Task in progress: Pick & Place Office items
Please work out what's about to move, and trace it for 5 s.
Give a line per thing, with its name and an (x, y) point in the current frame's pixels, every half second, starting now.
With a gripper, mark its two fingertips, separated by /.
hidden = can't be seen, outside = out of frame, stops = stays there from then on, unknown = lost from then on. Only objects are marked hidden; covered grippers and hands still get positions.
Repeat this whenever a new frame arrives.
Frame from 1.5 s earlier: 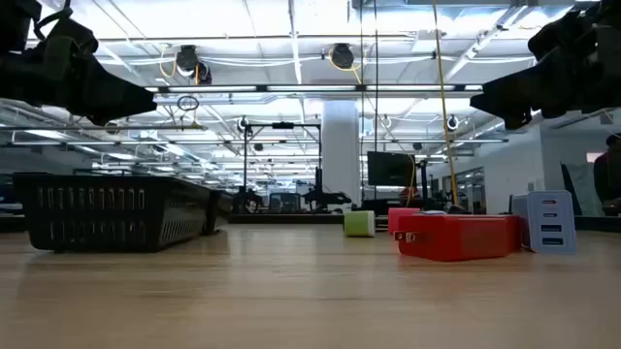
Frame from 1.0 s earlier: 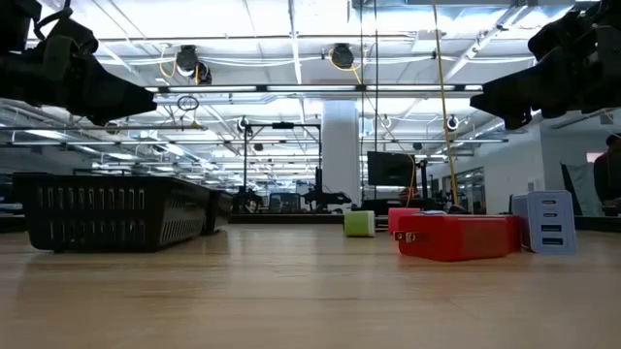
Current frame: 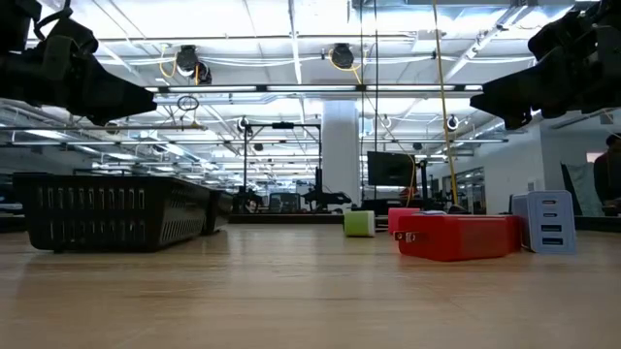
robot's right gripper: (492, 106)/(478, 115) (492, 106)/(478, 115) (492, 106)/(478, 115) (492, 106)/(478, 115) (492, 106)/(478, 115) (492, 106)/(478, 115) (491, 104)/(478, 114) (485, 68)/(474, 89) (477, 82)/(466, 95) (449, 154)/(444, 163) (401, 212)/(400, 207)

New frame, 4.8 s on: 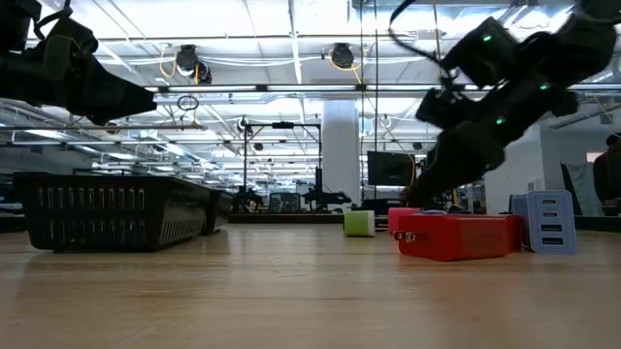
small pinkish-red charger: (404, 221) (400, 189) (396, 156) (389, 119) (372, 67) (343, 39) (320, 46) (316, 50) (318, 40) (319, 40) (266, 77)
small white and grey charger: (434, 222) (445, 222) (456, 222) (464, 222) stops
robot's left gripper: (157, 106)/(153, 97) (157, 106)/(153, 96) (157, 105)/(153, 96) (157, 105)/(153, 96) (159, 82)/(154, 61) (174, 99)/(173, 77) (227, 84)/(229, 64) (310, 65)/(323, 39) (321, 56)/(329, 29) (323, 47)/(327, 32) (286, 47)/(292, 36)
robot's right gripper: (413, 193)/(410, 192) (407, 224)/(408, 219) (403, 205)/(402, 202) (373, 94)/(371, 99) (358, 40)/(352, 52) (333, 21)/(329, 35) (309, 37)/(308, 50) (310, 31)/(308, 44) (310, 23)/(308, 37) (309, 26)/(307, 40) (339, 40)/(336, 66)

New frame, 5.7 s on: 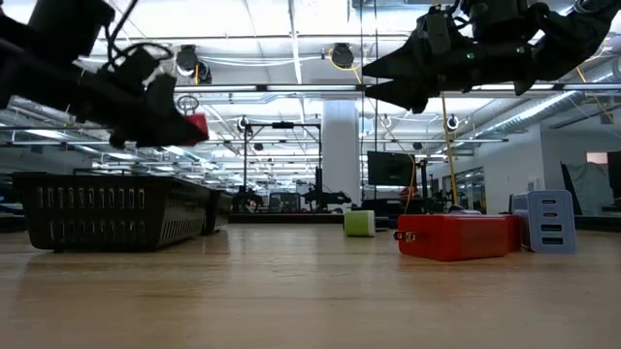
small pinkish-red charger: (194, 127) (188, 170) hidden hidden (201, 221) stops
small white and grey charger: (464, 222) (464, 222) (464, 222) (464, 222) (464, 222) (464, 222) (464, 222) (464, 222) (440, 222) stops
robot's left gripper: (197, 144)/(205, 140) (188, 182)/(197, 181) (184, 190)/(201, 188) (190, 174)/(208, 169) (208, 108)/(222, 96) stops
robot's right gripper: (366, 72)/(367, 90) (366, 73)/(367, 89) (366, 73)/(367, 89) (367, 78)/(368, 93) (370, 88)/(371, 103) (401, 139)/(398, 150) (480, 182)/(475, 183) (476, 218)/(479, 216) (453, 204)/(455, 205) (454, 208)/(444, 204) (453, 208)/(443, 204)

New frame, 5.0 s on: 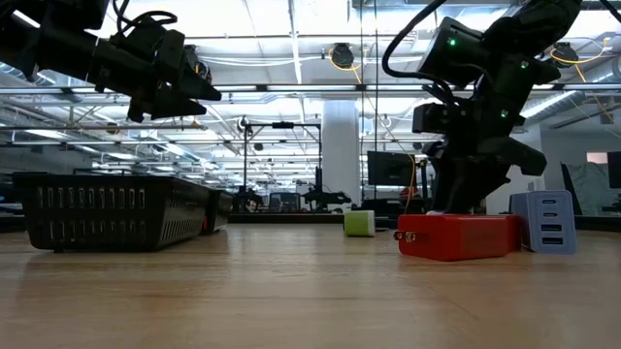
small white and grey charger: (440, 222) (393, 159) (347, 95) (327, 60) (327, 60) (329, 64) (285, 78) (241, 92) (190, 137) (181, 167) hidden
robot's left gripper: (208, 109)/(222, 96) (208, 110)/(222, 95) (242, 96)/(246, 59) (306, 82)/(313, 44) (335, 79)/(342, 38) (336, 77)/(341, 38) (336, 74)/(340, 51) (274, 78)/(284, 68) (199, 137)/(210, 134) (194, 164)/(203, 163) (198, 175)/(209, 175)
robot's right gripper: (453, 208)/(443, 204) (420, 163)/(413, 160) (342, 69)/(340, 67) (334, 57)/(334, 56) (335, 58)/(334, 56) (336, 63)/(335, 60) (337, 68)/(336, 65) (348, 83)/(349, 83) stops

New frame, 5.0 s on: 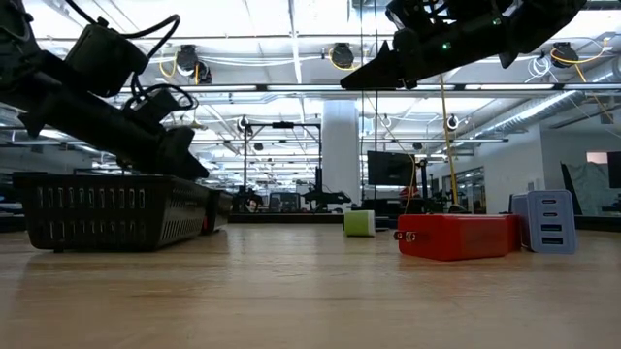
blue-grey multi-port USB charger: (543, 222) (543, 222) (543, 222) (543, 222) (543, 222) (536, 222) (502, 220) (467, 219) (452, 218) stops
robot's left gripper: (198, 175)/(209, 175) (196, 176)/(208, 176) (197, 165)/(214, 165) (202, 108)/(217, 98) (202, 111)/(216, 97) (202, 114)/(216, 95) stops
robot's right gripper: (348, 85)/(350, 86) (348, 86)/(351, 87) (349, 88)/(351, 89) (379, 93)/(372, 95) (525, 36)/(488, 82) outside/(576, 179) (535, 208)/(521, 202) (474, 196)/(475, 186) (426, 184)/(429, 181) (473, 188)/(465, 199) (496, 210)/(494, 203)

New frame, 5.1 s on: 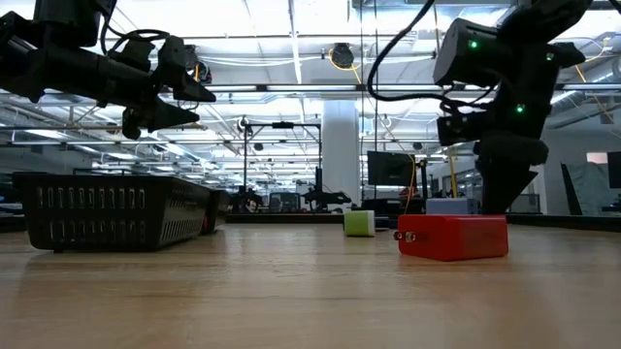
blue-grey multi-port USB charger: (453, 218) (452, 218) (447, 218) (429, 217) (439, 217) (439, 217) (439, 217) (418, 187) (354, 94) (334, 54) (336, 32)
robot's left gripper: (201, 116)/(216, 97) (201, 116)/(216, 97) (201, 116)/(216, 97) (201, 116)/(216, 97) (201, 116)/(216, 97) (201, 116)/(216, 97) (203, 116)/(217, 97) (203, 116)/(217, 96) (217, 107)/(227, 82) (275, 77)/(284, 54) (332, 49)/(342, 27)
robot's right gripper: (493, 209)/(491, 206) (476, 201)/(480, 201) (443, 185)/(448, 189) (432, 185)/(437, 187) (446, 183)/(450, 182) (434, 208)/(438, 204) (429, 208)/(434, 205) (412, 187)/(415, 187) (341, 79)/(342, 83) (329, 28)/(328, 35) (331, 14)/(329, 23)

